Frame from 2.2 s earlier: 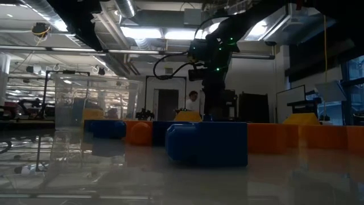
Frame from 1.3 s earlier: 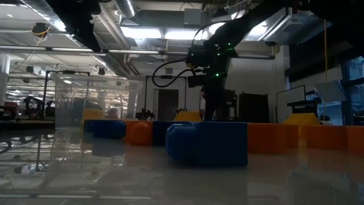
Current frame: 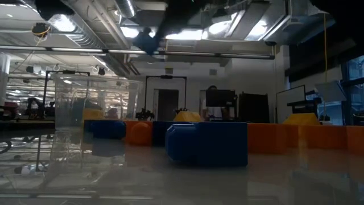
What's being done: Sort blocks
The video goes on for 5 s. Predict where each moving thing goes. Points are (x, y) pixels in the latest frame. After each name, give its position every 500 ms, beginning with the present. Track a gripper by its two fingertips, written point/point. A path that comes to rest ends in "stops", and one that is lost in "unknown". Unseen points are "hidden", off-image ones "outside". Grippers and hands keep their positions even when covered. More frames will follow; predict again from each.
blue block: (109, 129) (109, 129) (109, 129) (109, 129) (109, 129) (109, 129) (109, 129) (109, 129) (109, 129) (111, 123) (113, 113)
robot's left gripper: (73, 13)/outside (62, 2)/outside (62, 2)/outside (62, 3)/outside (61, 4)/outside (89, 36)/(80, 19) (116, 66)/(98, 57) (118, 115)/(100, 115) (114, 127)/(96, 128) (113, 141)/(95, 142) (111, 120)/(102, 120)
robot's right gripper: (153, 37)/(153, 39) outside outside outside outside (151, 23)/(137, 19) (184, 57)/(173, 55) (185, 45)/(179, 44) (175, 42)/(171, 39) (172, 41)/(168, 38) (172, 41)/(169, 38)

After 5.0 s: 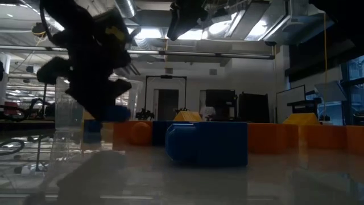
blue block: (113, 113) (82, 43) hidden hidden hidden hidden hidden hidden hidden hidden hidden
robot's left gripper: (111, 120)/(102, 120) (73, 47)/(62, 39) outside outside outside outside outside outside outside outside outside
robot's right gripper: (172, 41)/(169, 38) (181, 45)/(177, 43) (194, 72)/(191, 71) (194, 89)/(192, 86) (188, 87)/(186, 84) (185, 86)/(183, 83) (185, 86)/(183, 84) (184, 86)/(183, 84) (184, 85)/(181, 84) (183, 82)/(176, 77) (189, 105)/(182, 94)

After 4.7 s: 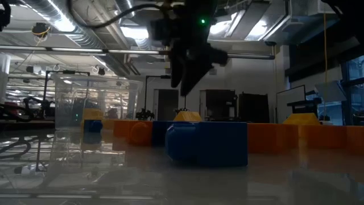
blue block: hidden hidden hidden hidden hidden (171, 89) (96, 6) hidden hidden hidden hidden
robot's right gripper: (183, 96)/(174, 88) (190, 112)/(183, 100) (192, 124)/(184, 111) (192, 134)/(186, 122) (188, 123)/(188, 123) (164, 85)/(163, 84) outside outside outside outside outside

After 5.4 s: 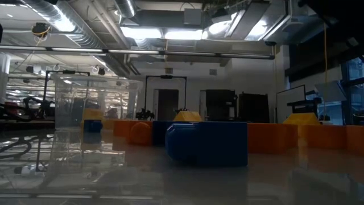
clear plastic bin: hidden hidden (5, 42) (9, 63) (14, 74) (20, 79) (24, 81) stops
robot's left gripper: outside outside outside outside outside outside outside outside outside outside (90, 7)/outside
robot's right gripper: outside outside outside outside outside outside outside outside outside (154, 8)/(148, 9) (194, 62)/(188, 60)

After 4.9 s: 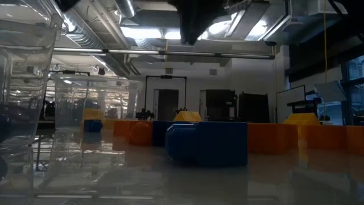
yellow block: hidden hidden hidden hidden hidden hidden hidden hidden (139, 78) (131, 89) (122, 102)
yellow block: hidden hidden hidden hidden hidden hidden hidden (136, 129) (127, 129) stops
robot's left gripper: outside (77, 43)/(69, 30) (74, 48)/(63, 37) (74, 48)/(63, 38) (73, 49)/(61, 40) (72, 50)/(61, 41) (70, 52)/(58, 43) (69, 41)/(58, 30) (66, 27)/(54, 12) (67, 26)/(56, 13) (68, 27)/(57, 13)
robot's right gripper: (190, 46)/(183, 45) (177, 97)/(175, 97) (168, 102)/(169, 103) (162, 108)/(164, 107) (160, 109)/(166, 109) (167, 131)/(172, 128) (168, 130)/(170, 129) (167, 128)/(170, 129) (144, 83)/(147, 86) (117, 40)/(121, 40) (121, 61)/(125, 60)

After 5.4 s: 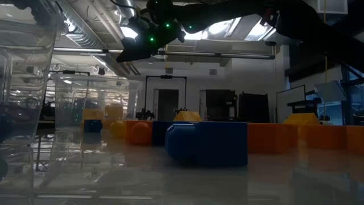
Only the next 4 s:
yellow block: (114, 112) (112, 117) (111, 122) stops
yellow block: (127, 129) (127, 129) (127, 129) (127, 129) (127, 129) (126, 129) (126, 129) (106, 128) (93, 127)
robot's left gripper: (68, 27)/(57, 13) (84, 20)/(73, 5) (128, 40)/(122, 30) (133, 90)/(138, 81) (123, 114)/(130, 109) (124, 125)/(133, 121) (129, 131)/(139, 126) (104, 131)/(109, 127) (94, 132)/(95, 129)
robot's right gripper: (119, 61)/(127, 60) (144, 48)/(146, 47) (190, 27)/(185, 25) (218, 43)/(209, 39) (238, 58)/(226, 54) (253, 71)/(240, 65) (260, 87)/(246, 80) (264, 94)/(249, 87) (260, 94)/(246, 87)

